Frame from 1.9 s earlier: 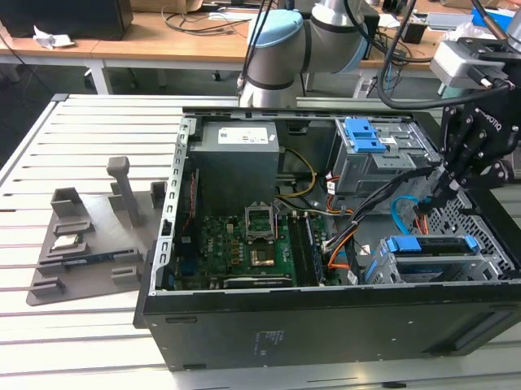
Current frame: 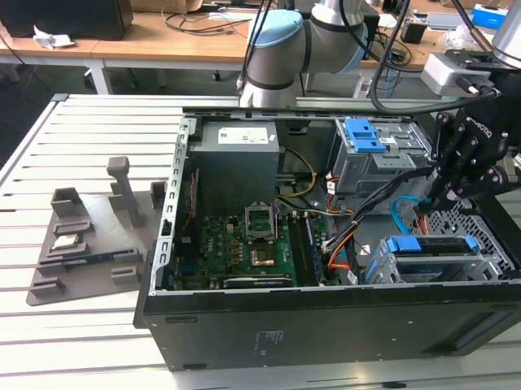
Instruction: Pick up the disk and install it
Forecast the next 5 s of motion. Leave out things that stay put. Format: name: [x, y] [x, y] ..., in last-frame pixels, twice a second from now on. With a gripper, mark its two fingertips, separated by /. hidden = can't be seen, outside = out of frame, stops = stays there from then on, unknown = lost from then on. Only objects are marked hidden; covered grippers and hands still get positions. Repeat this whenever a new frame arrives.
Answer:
black SATA power connector: [436, 203] [441, 212] [447, 221] [452, 230] stops
gripper: [437, 195]/[445, 206] [440, 199]/[442, 203] [446, 209]/[448, 213] [456, 228]/[458, 233] [458, 231]/[461, 236] [455, 230]/[458, 235] stops

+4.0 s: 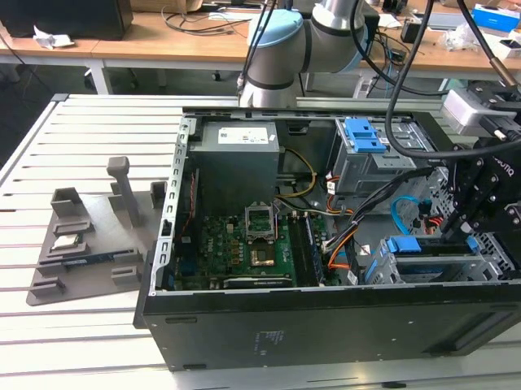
gripper: [453, 231]/[456, 236] [454, 231]/[457, 235] [455, 230]/[458, 234] [455, 229]/[458, 233] [454, 230]/[457, 234] [455, 230]/[458, 235] [452, 234]/[455, 238] [451, 234]/[454, 239] [461, 213]/[463, 216] [471, 201]/[472, 201] [472, 201]/[472, 201]

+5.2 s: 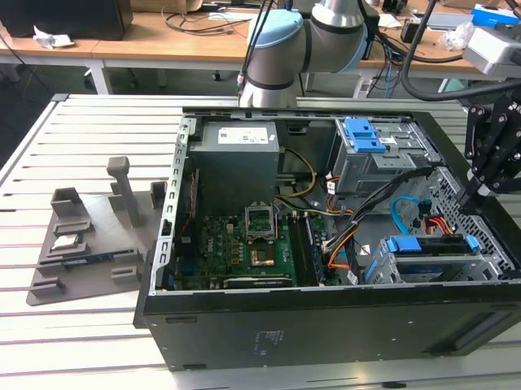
gripper: [472, 201]/[472, 201] [470, 199]/[474, 203] [467, 194]/[476, 207] [449, 192]/[458, 204] [432, 193]/[440, 205] [421, 196]/[428, 208] [421, 196]/[428, 208] [424, 202]/[424, 202] [428, 209]/[428, 210] [434, 225]/[434, 225] [438, 228]/[439, 228]

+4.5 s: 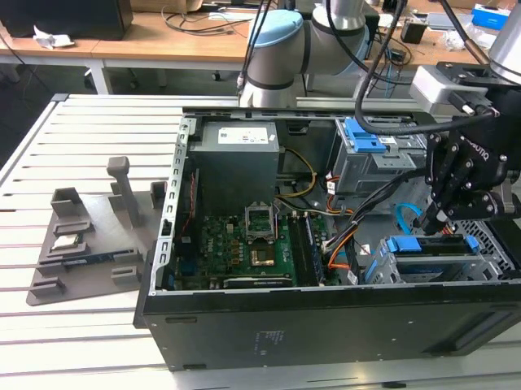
gripper: [434, 225]/[434, 225] [438, 228]/[439, 228] stops

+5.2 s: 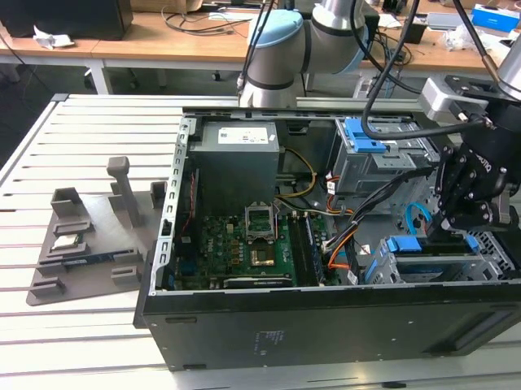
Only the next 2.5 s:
gripper: [439, 233]/[439, 233] [438, 234]/[438, 235] [438, 231]/[440, 236] [446, 216]/[448, 219] [450, 208]/[450, 208] [449, 205]/[449, 205]

